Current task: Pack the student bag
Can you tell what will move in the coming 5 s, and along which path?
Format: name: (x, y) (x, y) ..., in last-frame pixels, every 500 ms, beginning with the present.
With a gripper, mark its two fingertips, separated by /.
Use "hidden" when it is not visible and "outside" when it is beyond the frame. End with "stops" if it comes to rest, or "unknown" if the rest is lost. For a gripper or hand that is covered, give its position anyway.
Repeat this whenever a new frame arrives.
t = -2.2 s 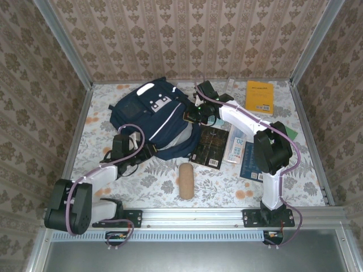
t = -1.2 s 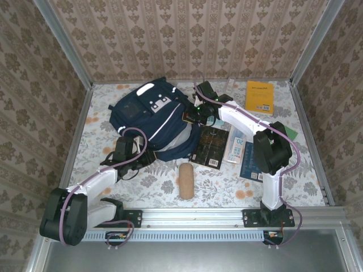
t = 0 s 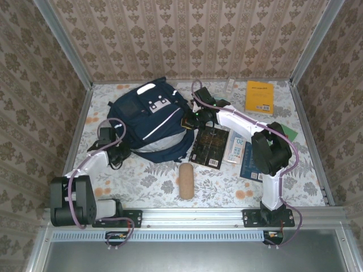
navy backpack: (151, 121) (157, 121) (156, 121) (155, 121) (153, 121) (144, 120) (144, 121) (144, 122) (141, 123) (138, 125) (135, 126)
robot's left gripper: (110, 131)/(111, 131) (99, 123)/(99, 123) (117, 109)/(128, 108) (163, 103)/(176, 110) (159, 101)/(159, 101) (121, 87)/(122, 87) (124, 86)/(124, 86) (123, 85)/(123, 85) (93, 75)/(94, 75) (102, 83)/(102, 83) (116, 92)/(127, 93)
robot's right gripper: (183, 124)/(183, 124) (186, 122)/(187, 122) (185, 121)/(185, 121) (182, 119)/(183, 119) (179, 117)/(185, 121) (181, 123)/(187, 127) (168, 139)/(177, 143) (172, 146)/(172, 146) (183, 148)/(183, 149) (177, 145)/(184, 147) (192, 130)/(201, 133)

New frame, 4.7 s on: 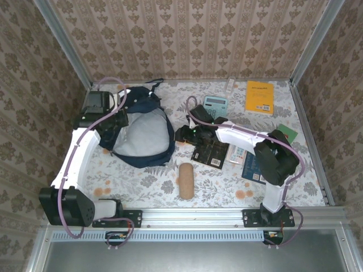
navy backpack: (137, 126) (133, 125) (129, 125) stops
black book: (212, 147) (212, 147) (212, 147) (212, 147) (210, 144) (208, 137) (207, 135) (208, 134) (208, 131) stops
robot's left gripper: (106, 91)/(106, 91) (134, 90)/(146, 92) (183, 111)/(191, 114) (191, 121)/(197, 123) (195, 120)/(197, 120) (194, 118)/(196, 119) (197, 121)/(199, 122) (168, 103)/(176, 106) (144, 120)/(152, 126) (142, 118)/(148, 123) (147, 123)/(147, 123)
robot's right gripper: (176, 139)/(184, 141) (206, 134)/(216, 138) (219, 146)/(228, 150) (218, 147)/(227, 152) (215, 144)/(222, 149) (209, 135)/(214, 139) (208, 139)/(209, 140) (210, 136)/(212, 137) (210, 134)/(211, 135) (209, 134)/(210, 135) (207, 134)/(208, 135)

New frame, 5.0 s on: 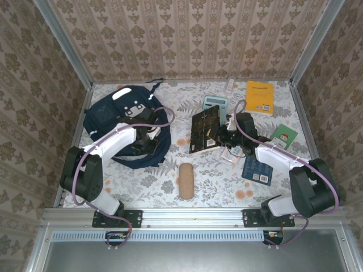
navy backpack: (128, 125) (135, 124) (141, 124) (142, 123) (143, 120) (143, 121) (143, 124) stops
black book: (205, 130) (191, 121) (166, 121) (157, 117) (148, 112) (148, 117) (149, 128) (148, 129) (147, 128) (145, 121) hidden
robot's left gripper: (147, 123)/(147, 123) (147, 97)/(147, 97) (144, 84)/(144, 84) (142, 79)/(142, 79) (143, 72)/(143, 72) (136, 75)/(136, 75) (130, 81)/(130, 81) (131, 83)/(131, 83) (136, 82)/(136, 82) (135, 81)/(135, 81) (134, 80)/(134, 80)
robot's right gripper: (207, 134)/(208, 135) (193, 124)/(194, 126) (168, 124)/(169, 125) (155, 116)/(156, 118) (138, 113)/(139, 114) (139, 116)/(145, 123) (156, 120)/(163, 126) (156, 124)/(163, 130) (149, 129)/(152, 131) (146, 117)/(147, 118) (140, 115)/(141, 116)

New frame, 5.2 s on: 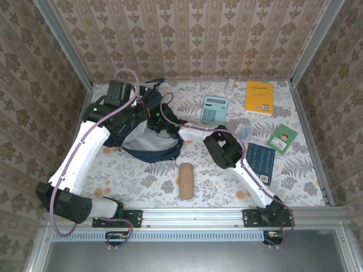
navy backpack: (140, 124) (140, 124) (141, 125) (139, 125) (139, 125) (139, 125) (140, 128) (140, 130) (137, 132) stops
blue book: (259, 164) (259, 164) (259, 164) (259, 164) (259, 164) (259, 164) (259, 164) (259, 164) (259, 164) (255, 163) (245, 160)
clear plastic pencil box: (237, 144) (237, 144) (237, 144) (237, 144) (237, 144) (237, 144) (237, 144) (237, 144) (237, 144) (234, 143) (228, 139)
robot's left gripper: (134, 81)/(134, 81) (133, 83)/(133, 83) (128, 78)/(128, 78) (129, 76)/(129, 76) (122, 77)/(122, 77) (125, 76)/(125, 76) (122, 78)/(122, 78) (118, 84)/(118, 84) (125, 84)/(138, 85) (170, 88)/(185, 93) (186, 92)/(201, 98)
robot's right gripper: (142, 118)/(143, 119) (148, 119)/(155, 125) (151, 121)/(157, 127) (141, 129)/(141, 129) (145, 122)/(146, 123) (138, 114)/(139, 116) (138, 120)/(145, 126) (153, 121)/(165, 129) (199, 115)/(213, 123) (255, 136)/(271, 149) (259, 149)/(273, 164)

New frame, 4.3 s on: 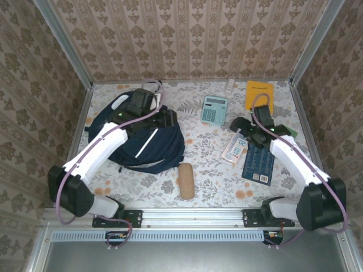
blue book: (259, 164) (249, 161) (239, 158) (231, 155) (230, 155) (230, 155) (230, 155) (230, 156) (229, 151) (229, 150) (231, 152)
clear plastic pencil box: (237, 144) (231, 141) (224, 137) (219, 134) (219, 134) (219, 134) (219, 134) (219, 134) (217, 133) stops
robot's left gripper: (154, 85)/(168, 88) (183, 91)/(198, 97) (186, 95)/(201, 101) (196, 103)/(207, 109) (221, 119)/(226, 123) (225, 124)/(229, 127) (224, 121)/(229, 125) (225, 123)/(229, 126) (224, 123)/(228, 125) (226, 124)/(230, 127) (226, 125)/(230, 128)
robot's right gripper: (234, 126)/(250, 136) (263, 148)/(277, 164) (249, 144)/(262, 158) (229, 146)/(243, 158) (234, 151)/(247, 161) (235, 154)/(245, 161) (234, 154)/(243, 162) (233, 154)/(243, 162) (232, 153)/(238, 158) (229, 147)/(233, 151) (233, 152)/(234, 153)

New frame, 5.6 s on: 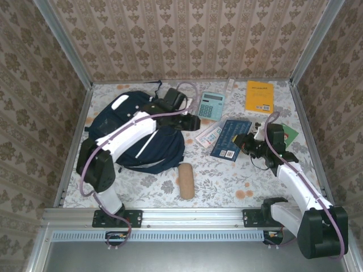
navy backpack: (136, 132) (136, 132) (136, 132) (137, 132) (140, 131) (145, 131) (145, 131) (145, 131) (145, 131) (144, 132) (142, 133)
blue book: (231, 140) (223, 134) (216, 134) (197, 134) (169, 131) (155, 123) hidden hidden hidden hidden hidden
robot's left gripper: (190, 92)/(199, 97) (166, 119)/(174, 123) (170, 121)/(171, 122) (164, 107)/(164, 107) (150, 88)/(150, 88) (145, 80)/(145, 80) (144, 83)/(144, 83) (141, 84)/(141, 84) (142, 84)/(142, 84) (143, 85)/(143, 85) (140, 95)/(140, 95)
robot's right gripper: (233, 139)/(234, 140) (225, 133)/(226, 134) (220, 133)/(221, 134) (203, 134)/(204, 135) (171, 130)/(172, 131) (152, 122)/(153, 123) (142, 118)/(145, 122) (143, 122)/(154, 129) (148, 128)/(149, 130) (144, 128)/(147, 130) (167, 130)/(172, 132)

